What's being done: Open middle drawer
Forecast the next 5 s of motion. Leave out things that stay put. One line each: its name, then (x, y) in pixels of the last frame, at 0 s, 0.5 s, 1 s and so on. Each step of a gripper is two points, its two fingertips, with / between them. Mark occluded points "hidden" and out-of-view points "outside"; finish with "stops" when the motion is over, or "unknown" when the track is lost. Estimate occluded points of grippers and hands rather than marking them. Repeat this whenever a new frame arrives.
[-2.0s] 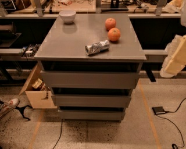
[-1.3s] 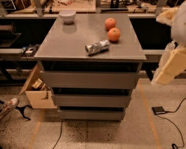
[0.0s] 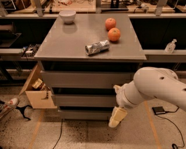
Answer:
robot gripper: (114, 87)/(111, 126) (114, 87)/(110, 126) (114, 88)/(110, 124) (112, 89)/(110, 122) (110, 93)/(108, 122) (107, 93)/(105, 120) (106, 93)/(104, 120) (106, 91)/(106, 118) (105, 90)/(107, 116) (107, 91)/(108, 113) (109, 93)/(109, 109)

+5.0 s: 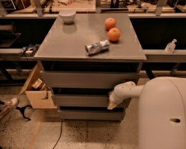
gray drawer: (91, 98) (91, 100) (91, 102) (91, 103) (91, 104) (91, 104) (91, 105) (91, 106) (91, 108) (90, 109) (90, 111)
robot gripper: (109, 93)/(109, 109) (112, 97)/(112, 107) (114, 100)/(113, 108) (115, 102)/(114, 109) (118, 105)/(117, 111) (118, 106)/(118, 112) (120, 109)/(120, 116) (121, 110)/(120, 117) (122, 113)/(121, 120) (123, 116)/(122, 124) (125, 120)/(123, 128)

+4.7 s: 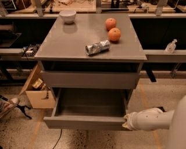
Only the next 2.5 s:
gray drawer: (90, 110) (90, 112) (90, 114) stops
robot gripper: (124, 117)/(123, 125) (125, 121)/(124, 129) (126, 125)/(125, 134) (127, 127)/(125, 136) stops

